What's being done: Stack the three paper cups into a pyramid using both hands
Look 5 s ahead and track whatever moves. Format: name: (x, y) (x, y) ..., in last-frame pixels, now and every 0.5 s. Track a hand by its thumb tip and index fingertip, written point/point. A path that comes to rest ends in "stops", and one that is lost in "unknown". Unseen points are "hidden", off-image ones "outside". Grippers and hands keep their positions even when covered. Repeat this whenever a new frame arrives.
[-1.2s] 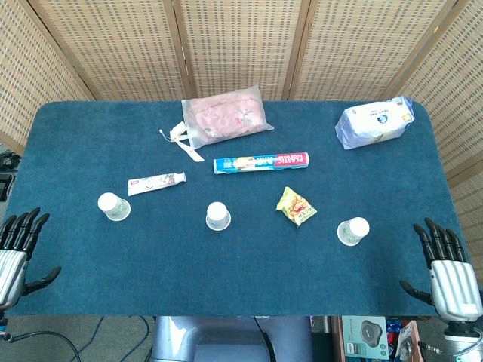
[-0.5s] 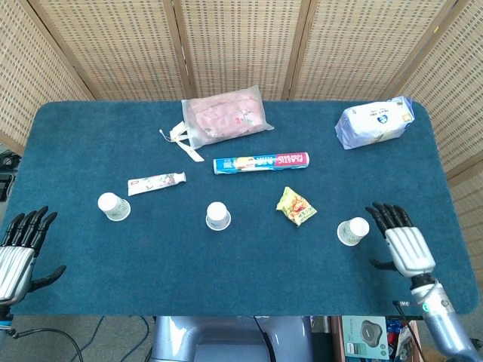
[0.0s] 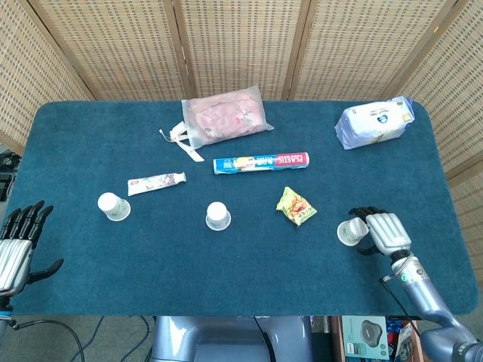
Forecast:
white paper cup: (353, 231) (351, 232) (317, 232) (270, 228) (253, 217) (247, 217) stops
left robot hand: (62, 260)/(52, 207) (63, 259)/(53, 206) (65, 260)/(55, 206) (63, 259)/(53, 206) (60, 258)/(50, 205) (58, 257)/(47, 203) (58, 256)/(47, 202) (68, 247)/(61, 193) (85, 234)/(82, 185) (103, 221)/(104, 177) (112, 216)/(114, 190)
right robot hand: (358, 250)/(350, 213) (350, 239)/(348, 219) (318, 241)/(312, 218) (270, 236)/(262, 213) (252, 226)/(244, 203) (246, 225)/(237, 201) (248, 229)/(230, 189) (295, 213)/(277, 165) (343, 227)/(336, 178) (389, 251)/(395, 201) (391, 248)/(398, 198)

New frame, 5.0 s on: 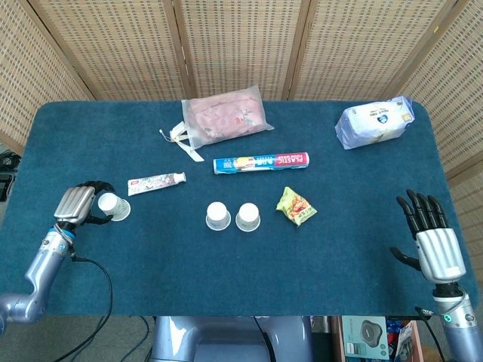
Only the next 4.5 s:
white paper cup: (114, 207) (114, 208) (124, 205) (172, 200) (216, 206) (228, 208) (233, 210) stops
left robot hand: (112, 216)/(114, 190) (115, 216)/(116, 195) (124, 211)/(126, 192) (171, 209)/(177, 187) (215, 215)/(225, 193) (229, 216)/(239, 196) (235, 218)/(245, 198) (231, 217)/(245, 192) (211, 206)/(230, 161) (123, 198)/(122, 144)
right robot hand: (391, 248)/(398, 198) (389, 249)/(395, 199) (389, 249)/(395, 199) (390, 250)/(395, 200) (393, 250)/(400, 199) (395, 248)/(403, 198) (396, 248)/(405, 197) (398, 247)/(407, 196) (397, 248)/(407, 197) (394, 250)/(404, 198)

